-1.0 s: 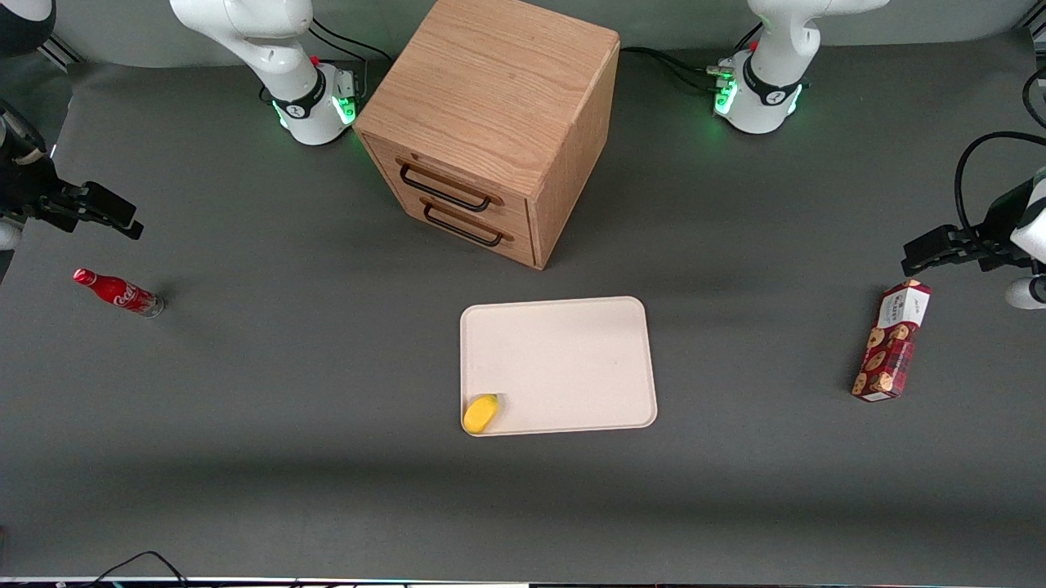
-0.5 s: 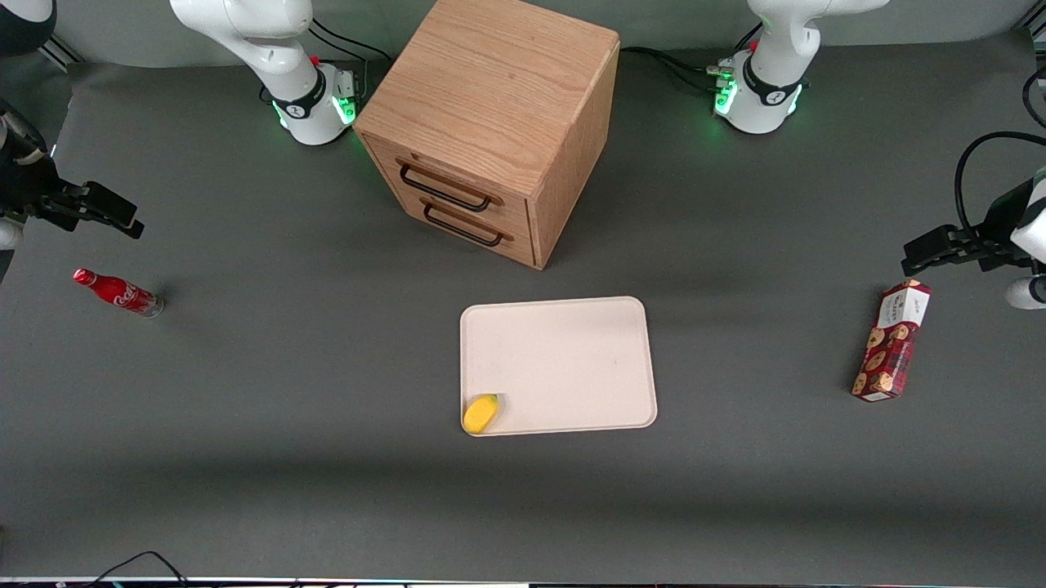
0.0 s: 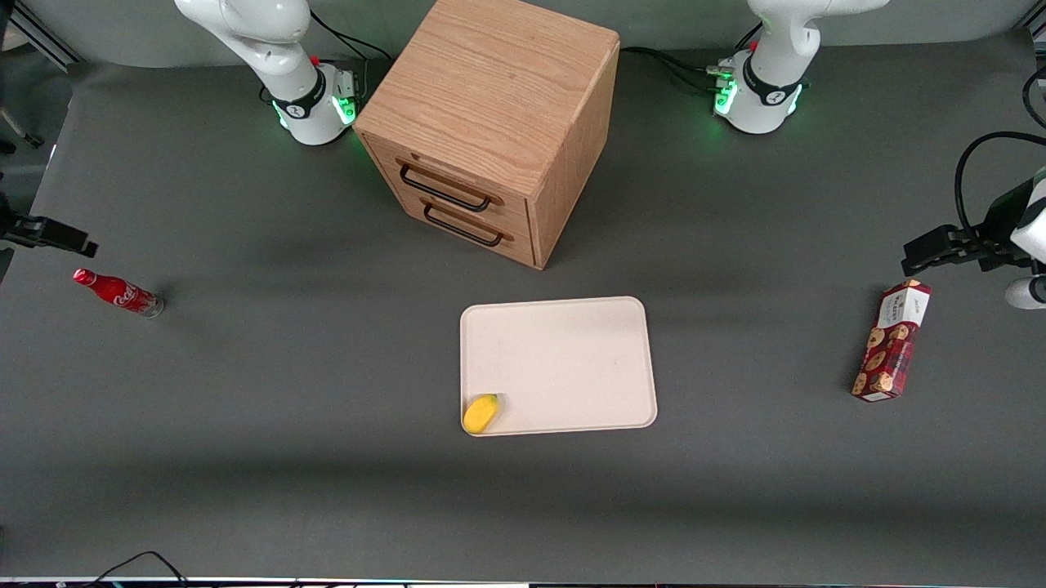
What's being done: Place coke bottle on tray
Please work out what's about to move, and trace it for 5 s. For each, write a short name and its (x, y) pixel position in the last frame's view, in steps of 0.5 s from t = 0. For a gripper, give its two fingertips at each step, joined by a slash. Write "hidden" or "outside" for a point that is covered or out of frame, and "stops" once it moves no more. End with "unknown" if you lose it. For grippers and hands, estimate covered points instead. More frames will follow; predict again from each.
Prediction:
red coke bottle: (123, 294) (123, 294) (123, 294) (123, 294) (121, 295) (107, 293) (107, 278) (196, 262) (350, 281) (452, 330) (470, 342)
gripper: (40, 243)/(94, 252) (22, 274)/(71, 279) (55, 281)/(99, 285) (73, 281)/(115, 284) (93, 285)/(110, 286) (80, 289)/(98, 290) (41, 260)/(63, 262) (140, 238)/(164, 244) (320, 253)/(342, 261) (437, 317)/(456, 325) (469, 326)/(487, 333)

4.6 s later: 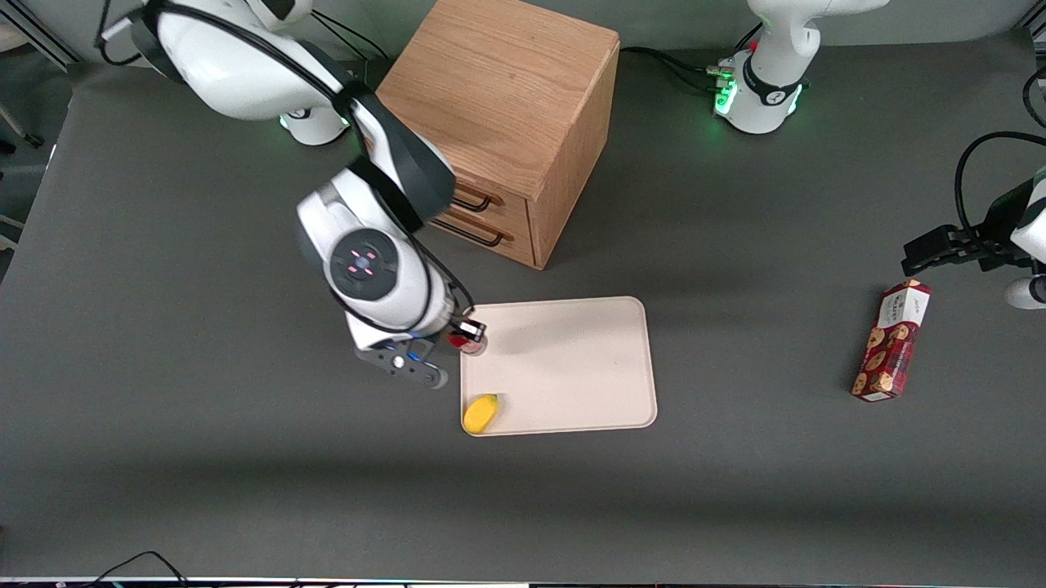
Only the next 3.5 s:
gripper: (448, 324)/(466, 331) (469, 328)/(486, 335) (464, 338)/(481, 344) (453, 339)/(484, 350) (374, 336)/(427, 342) (208, 311)/(267, 312) (94, 268)/(155, 272) (90, 247)/(150, 251)

